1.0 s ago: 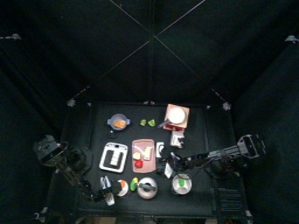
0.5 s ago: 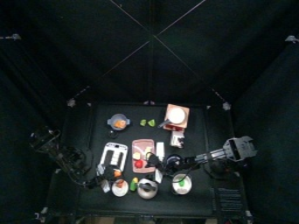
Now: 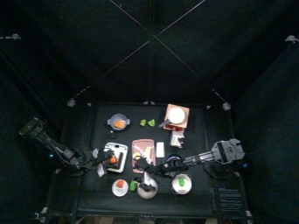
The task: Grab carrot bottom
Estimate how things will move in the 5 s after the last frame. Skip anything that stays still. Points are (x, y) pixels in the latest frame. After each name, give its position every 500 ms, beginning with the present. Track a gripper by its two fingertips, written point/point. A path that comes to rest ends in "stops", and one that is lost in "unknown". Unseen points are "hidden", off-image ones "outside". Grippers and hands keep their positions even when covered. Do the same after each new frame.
right gripper: (134, 159)/(133, 169) (127, 169)/(126, 179) (122, 176)/(122, 185) (119, 179)/(120, 188) (118, 180)/(120, 190) (118, 179)/(118, 188) (120, 177)/(118, 184) (121, 176)/(119, 183) (119, 179)/(118, 187) (117, 180)/(117, 189) (117, 181)/(118, 191)

